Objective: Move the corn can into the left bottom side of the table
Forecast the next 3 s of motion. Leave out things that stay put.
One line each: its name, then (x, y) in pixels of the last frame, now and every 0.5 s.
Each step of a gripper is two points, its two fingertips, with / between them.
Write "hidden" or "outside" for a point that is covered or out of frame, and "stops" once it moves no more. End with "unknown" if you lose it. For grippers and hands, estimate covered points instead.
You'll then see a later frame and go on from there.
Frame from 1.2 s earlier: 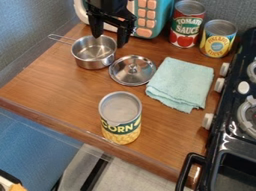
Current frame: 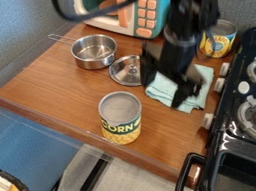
yellow and green corn can: (120, 118) (120, 118) (111, 111) (89, 94) (62, 80) (36, 76) (28, 76)
black robot gripper: (146, 86)/(174, 107) (141, 120)/(169, 146) (130, 126)/(156, 150) (108, 106)/(132, 124) (84, 88)/(108, 102) (59, 82)/(83, 94) (56, 69)/(81, 80)

